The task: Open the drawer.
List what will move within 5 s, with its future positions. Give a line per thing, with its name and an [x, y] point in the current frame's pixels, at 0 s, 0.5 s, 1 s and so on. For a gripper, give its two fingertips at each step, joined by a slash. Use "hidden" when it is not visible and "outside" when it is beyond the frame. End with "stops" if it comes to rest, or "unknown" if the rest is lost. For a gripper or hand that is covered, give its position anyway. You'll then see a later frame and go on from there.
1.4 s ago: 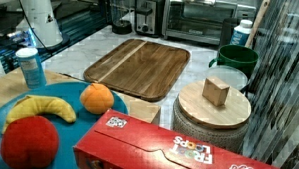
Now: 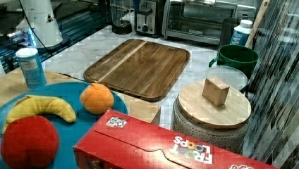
wooden drawer with black handle: [95, 98] [95, 98] [95, 98] [95, 98] [95, 98] [95, 98] [95, 98] [95, 98] [95, 98] [97, 96] [105, 88]
black robot gripper: [111, 11]/[137, 11] [105, 27]/[130, 24] [99, 42]/[123, 37] [92, 58]/[117, 50] [91, 72]/[116, 66] [90, 86]/[116, 82] [89, 95]/[116, 91] [88, 95]/[114, 91] [90, 93]/[119, 90] [96, 89]/[125, 87] [111, 81]/[136, 80]

